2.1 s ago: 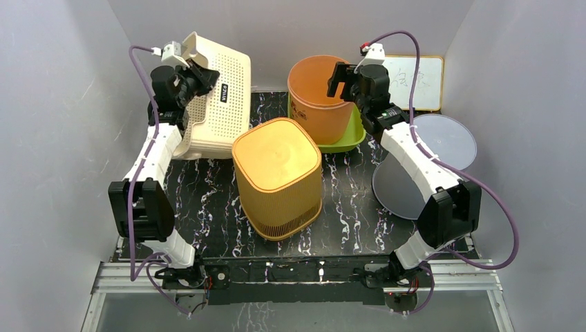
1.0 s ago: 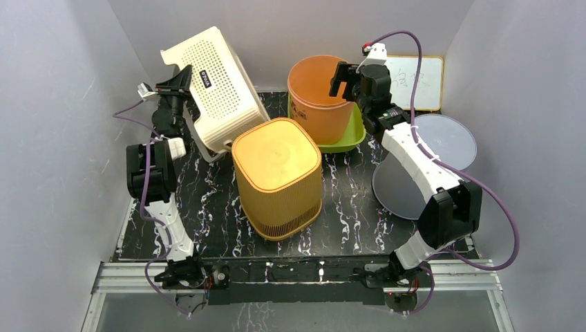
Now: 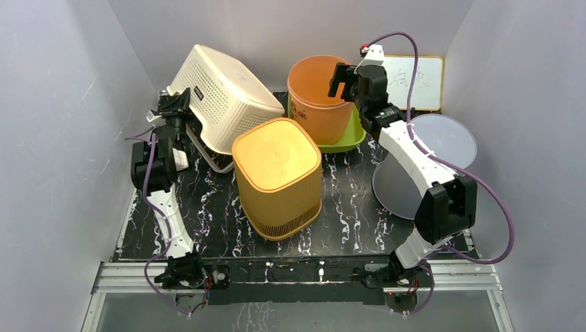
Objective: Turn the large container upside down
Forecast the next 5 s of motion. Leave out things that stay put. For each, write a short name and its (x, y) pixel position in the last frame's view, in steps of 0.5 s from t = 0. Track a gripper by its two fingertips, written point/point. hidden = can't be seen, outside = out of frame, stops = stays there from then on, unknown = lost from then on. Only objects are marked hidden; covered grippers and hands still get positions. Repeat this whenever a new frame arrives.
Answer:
cream perforated basket: (225, 98) (221, 100) (216, 102) (215, 101) (215, 101) (215, 101) (215, 101) (221, 95) (223, 92) (220, 86) (219, 84)
robot's left gripper: (191, 90)/(189, 89) (188, 106)/(180, 100) (186, 114)/(176, 105) (184, 118)/(169, 105) (184, 126)/(173, 110) (179, 111)/(179, 95) (196, 115)/(196, 99) (206, 106)/(204, 99) (205, 101)/(204, 99) (202, 79)/(202, 78) (202, 76)/(202, 74)

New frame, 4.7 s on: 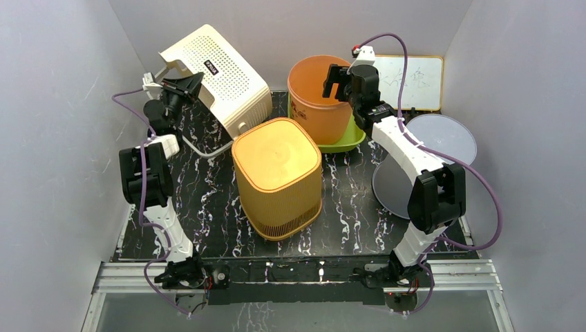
cream perforated basket: (219, 84) (219, 84) (219, 87) (218, 91) (215, 96) (212, 102) stops
robot's left gripper: (202, 74)/(201, 73) (203, 74)/(203, 72) (205, 72)/(205, 70) (205, 74)/(205, 69) (201, 83)/(205, 69) (178, 97)/(186, 85) (190, 122)/(196, 116) (195, 156)/(204, 147) (201, 169)/(208, 159) (199, 164)/(207, 152) (193, 171)/(204, 159)

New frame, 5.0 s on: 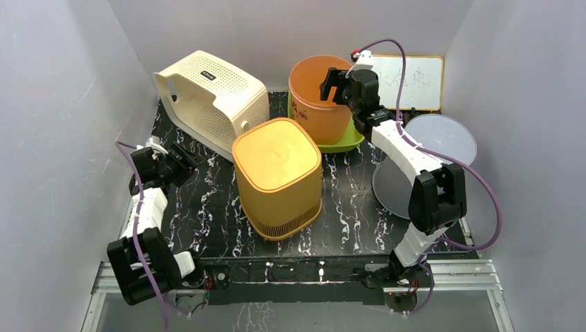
cream perforated basket: (212, 102) (212, 102) (212, 102) (213, 96) (211, 80) (213, 73) (213, 64) (206, 51) (210, 63) (220, 72) (219, 64)
robot's left gripper: (193, 171)/(203, 159) (190, 157)/(199, 141) (208, 95)/(213, 83) (224, 88)/(225, 82) (227, 80)/(227, 79) (227, 66)/(226, 65) (224, 57)/(224, 56) (217, 55)/(216, 55) (230, 78)/(230, 77) (233, 75)/(232, 74) (220, 51)/(219, 50)

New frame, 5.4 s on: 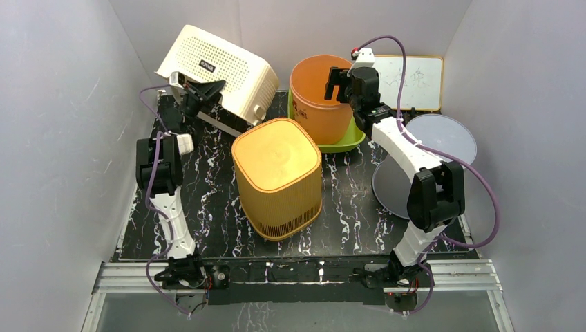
cream perforated basket: (220, 76) (212, 100) (210, 110) (209, 115) (209, 115) (210, 110) (213, 99) (223, 96) stops
yellow square bin: (277, 178) (277, 178) (277, 178) (277, 178) (277, 178) (277, 178) (277, 178) (277, 178) (277, 178) (270, 179) (244, 181)
robot's left gripper: (227, 81)/(226, 80) (217, 118)/(216, 116) (217, 142)/(215, 138) (222, 162)/(215, 146) (220, 177)/(214, 159) (197, 158)/(202, 138) (190, 143)/(195, 123) (183, 138)/(192, 119) (169, 129)/(186, 112) (162, 109)/(181, 94) (159, 99)/(180, 85)
robot's right gripper: (327, 85)/(352, 85) (326, 85)/(350, 85) (326, 85)/(349, 85) (324, 85)/(348, 85) (320, 87)/(343, 87) (315, 83)/(339, 81) (315, 75)/(341, 71) (300, 99)/(325, 93) (327, 122)/(355, 121) (331, 159)/(358, 158) (305, 186)/(328, 180)

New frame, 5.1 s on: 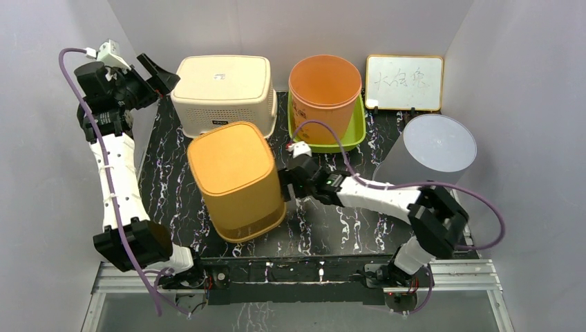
yellow square bin: (237, 182) (176, 190) (148, 196) (147, 196) (147, 196) (147, 196) (147, 196) (147, 196) (147, 196) (147, 196) (143, 197)
orange round bucket: (324, 98) (324, 98) (324, 98) (324, 98) (324, 98) (326, 98) (335, 96) (327, 108) (299, 136) (260, 185) (244, 201)
robot's left gripper: (157, 89)/(178, 76) (155, 80)/(177, 69) (157, 85)/(180, 74) (164, 98)/(185, 87) (166, 102)/(187, 91) (169, 107)/(189, 96) (169, 108)/(190, 97) (169, 108)/(190, 97) (168, 106)/(189, 95) (163, 97)/(185, 87) (162, 96)/(184, 86)
robot's right gripper: (283, 191)/(305, 183) (223, 187)/(243, 177) (199, 206)/(218, 192) (249, 130)/(275, 120) (281, 84)/(304, 75) (293, 97)/(307, 90) (300, 93)/(302, 92) (313, 58)/(316, 57) (289, 116)/(290, 114) (262, 166)/(263, 165) (262, 172)/(262, 171)

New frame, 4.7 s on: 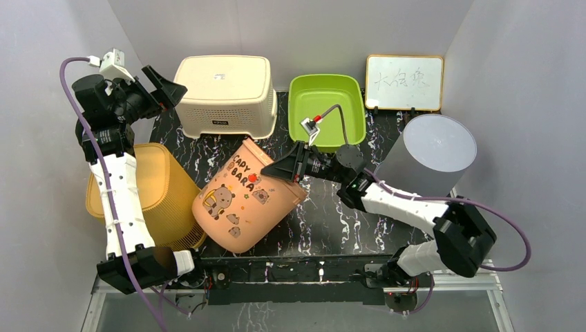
orange round bucket: (248, 195) (241, 206) (248, 190) (256, 191) (260, 193) (264, 189) (253, 188) (227, 194) stops
robot's right gripper: (261, 169)/(261, 169) (261, 176)/(261, 176) (277, 160)/(277, 162) (294, 167)/(294, 172) (289, 165)/(290, 170) (294, 158)/(301, 162) (290, 175)/(302, 174) (267, 167)/(281, 164) (285, 134)/(299, 129) (295, 139)/(301, 137) (295, 135)/(298, 134)

